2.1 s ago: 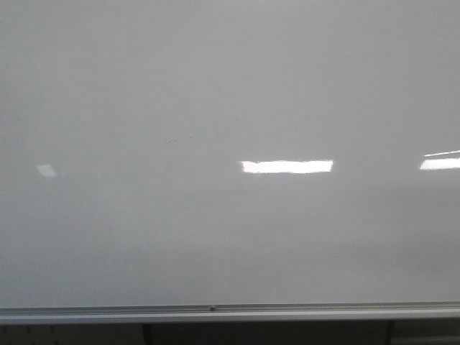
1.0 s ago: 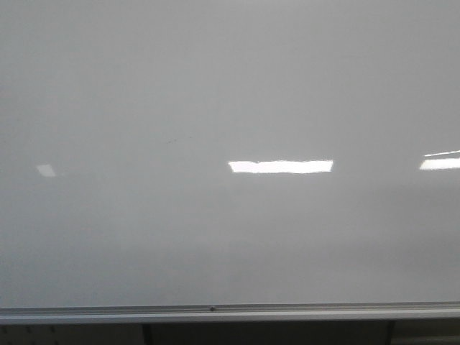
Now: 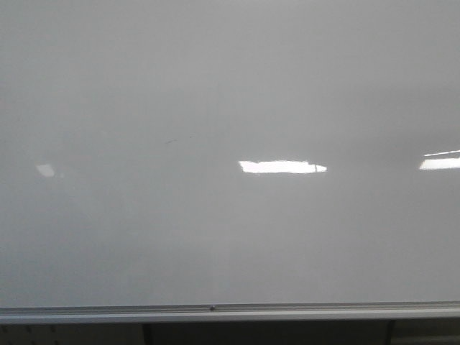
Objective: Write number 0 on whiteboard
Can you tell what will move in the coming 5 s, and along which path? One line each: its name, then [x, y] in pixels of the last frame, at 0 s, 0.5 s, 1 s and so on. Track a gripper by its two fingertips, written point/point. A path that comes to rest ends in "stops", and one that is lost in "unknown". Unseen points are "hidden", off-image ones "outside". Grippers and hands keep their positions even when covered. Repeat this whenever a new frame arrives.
robot's left gripper: outside outside outside outside outside outside outside outside [112, 202]/[115, 203] [139, 203]/[141, 203] [141, 203]/[142, 202]
robot's right gripper: outside outside outside outside outside outside outside outside outside outside/[455, 11] outside/[304, 32]

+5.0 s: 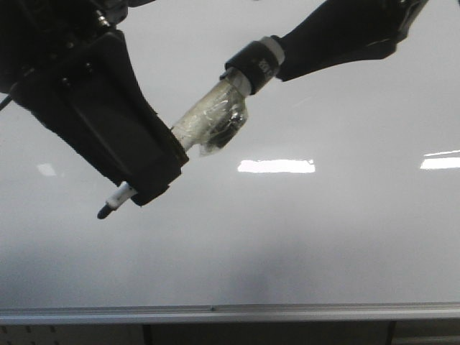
white marker wrapped in tape: [193, 128] [193, 128] [193, 132] [237, 152] [342, 101] [385, 13] [355, 2] [334, 5] [328, 10] [335, 32] [356, 30]
robot's right gripper: outside/[298, 35] [244, 29]/[263, 67] [250, 41]/[261, 62] [280, 70]/[290, 86] [389, 5]/[405, 7] outside outside outside outside outside outside

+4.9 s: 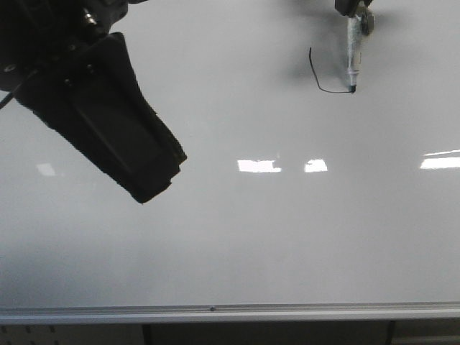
white marker wrapped in tape: [356, 34] [361, 8] [349, 0] [318, 0] [306, 0] [298, 0] [299, 43] [213, 40] [204, 47] [179, 76] hidden
robot's left gripper: [141, 201]/[141, 201] [141, 201]/[141, 201] [141, 201]/[141, 201] [141, 201]/[141, 201] [141, 201]/[141, 201] [156, 190]/[157, 189] [220, 138]/[238, 96] [235, 118]/[245, 92] [223, 129]/[226, 123] [136, 175]/[139, 176] outside

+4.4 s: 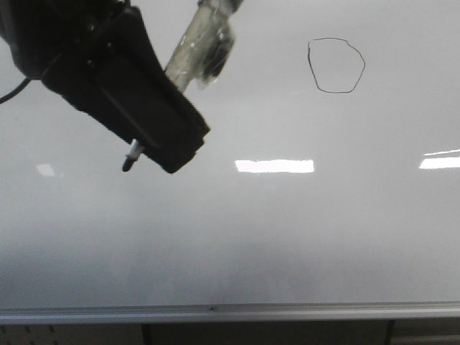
robot's left gripper: [166, 172]/[167, 172] outside outside outside outside outside outside outside outside outside outside

